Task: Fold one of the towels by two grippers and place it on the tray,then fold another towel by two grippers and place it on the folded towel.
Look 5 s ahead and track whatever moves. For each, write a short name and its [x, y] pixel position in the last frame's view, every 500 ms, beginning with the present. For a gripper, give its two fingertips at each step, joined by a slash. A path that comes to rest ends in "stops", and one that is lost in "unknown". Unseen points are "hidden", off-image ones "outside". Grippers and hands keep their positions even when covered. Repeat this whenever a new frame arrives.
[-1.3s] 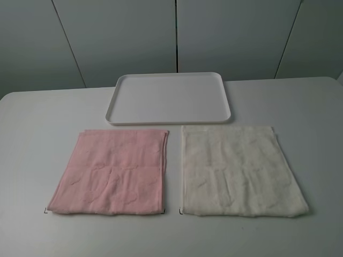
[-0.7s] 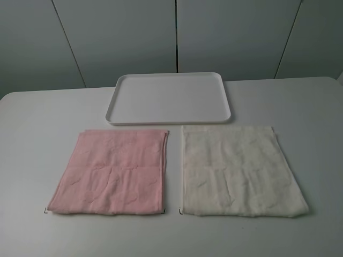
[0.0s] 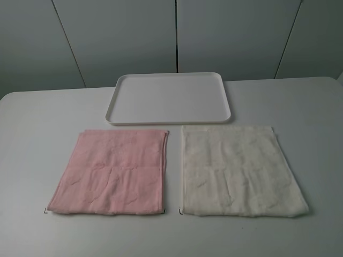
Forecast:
left gripper: outside outside outside outside outside [4, 125]/[0, 96] [35, 153]/[38, 121] [46, 197]/[52, 165] [47, 213]/[53, 183] [50, 218]/[56, 188] [52, 222]/[59, 192]
right gripper: outside outside outside outside outside [261, 105]/[288, 65] [214, 156]/[229, 106] [175, 194]/[182, 149] [164, 210]/[170, 169] [158, 224]/[165, 183] [152, 238]/[159, 196]

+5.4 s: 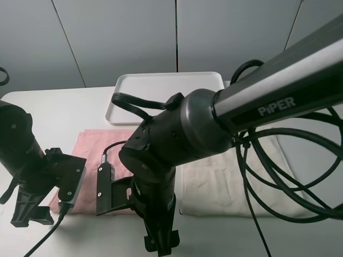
pink towel: [113, 171] [114, 173] [115, 174] [116, 173] [117, 170] [119, 167] [124, 150] [125, 147] [126, 141] [128, 145] [128, 145]
left gripper: [53, 222]/[59, 193] [53, 222]/[59, 193] [54, 221]/[59, 194] [56, 213]/[60, 192] [60, 200]/[62, 187] [63, 186]/[64, 182] [70, 147]/[71, 143] [79, 133]/[80, 129] [81, 122]/[84, 118] [78, 127]/[90, 121] [63, 129]/[87, 133]
right gripper: [154, 240]/[160, 201] [153, 232]/[157, 206] [153, 222]/[155, 210] [153, 212]/[154, 207] [152, 202]/[153, 197] [151, 192]/[152, 187] [159, 157]/[160, 154] [163, 142]/[164, 139] [163, 136]/[169, 131] [148, 143]/[176, 127] [151, 145]/[186, 125]

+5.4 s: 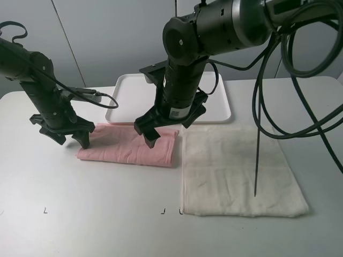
pink towel: [128, 145] [127, 146] [125, 146] [124, 147] [124, 147] [124, 147] [123, 147] [122, 147] [121, 146] [109, 143] [103, 145]
right gripper: [152, 147]/[186, 127] [148, 149]/[183, 134] [145, 151]/[180, 140] [142, 152]/[177, 146] [140, 151]/[176, 145] [138, 152]/[174, 147] [142, 154]/[171, 150] [152, 155]/[163, 151] [152, 151]/[157, 148] [128, 132]/[133, 130] [102, 134]/[106, 135]

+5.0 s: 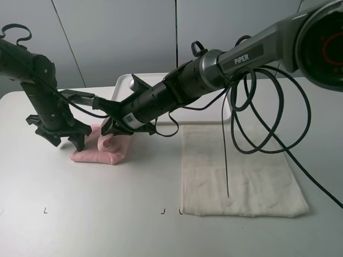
pink towel: [103, 145] [102, 145] [101, 145] [99, 144] [99, 143] [100, 140] [100, 138] [100, 138] [100, 138] [99, 139] [123, 115]
left gripper: [57, 146]/[81, 150] [57, 146]/[81, 150] [57, 141]/[81, 145] [55, 118]/[79, 123] [54, 103]/[78, 108] [51, 103]/[75, 107] [47, 103]/[72, 107] stops
right gripper: [102, 134]/[107, 134] [96, 136]/[100, 138] [96, 139]/[100, 140] [95, 139]/[102, 142] [87, 136]/[105, 142] [93, 128]/[118, 134] [99, 120]/[130, 125] [112, 137]/[138, 144] [107, 137]/[129, 145] [112, 138]/[118, 141] [135, 113]/[139, 116]

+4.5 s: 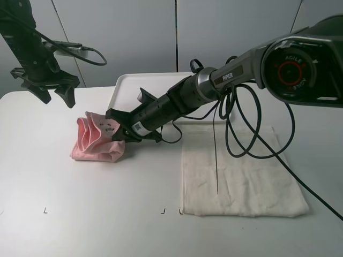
pink towel: [99, 139] [124, 114] [150, 89] [163, 86] [168, 88] stops
left gripper: [47, 103]/[72, 107] [47, 103]/[72, 107] [47, 103]/[71, 108] [47, 104]/[71, 108] [47, 104]/[71, 109] [46, 105]/[70, 109] [45, 105]/[69, 110] [57, 110]/[76, 111] [92, 125]/[96, 113] [136, 153]/[140, 134] [164, 188]/[171, 171]
right gripper: [113, 138]/[117, 141] [136, 112]/[140, 115] [160, 85]/[162, 90] [172, 83]/[174, 87] [168, 83]/[184, 89] [176, 85]/[200, 88] [188, 90]/[217, 86] [212, 105]/[241, 98] [256, 138]/[276, 132] [303, 181]/[302, 137] [321, 213]/[301, 163]

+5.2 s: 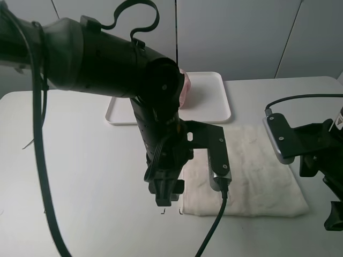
left gripper: [173, 200]/[180, 183] [186, 218]/[192, 201] [190, 229]/[195, 204] [192, 234]/[196, 206] [193, 240]/[196, 208] [192, 240]/[196, 208] [191, 240]/[195, 208] [189, 238]/[193, 207] [188, 234]/[193, 206] [192, 231]/[195, 207] [195, 228]/[198, 208]
right gripper: [326, 226]/[302, 174] [315, 233]/[296, 182] [310, 231]/[294, 180] [308, 236]/[295, 189] [308, 243]/[297, 198] [315, 251]/[302, 207] [310, 240]/[301, 212] [302, 225]/[297, 212] [295, 215]/[294, 210] stops

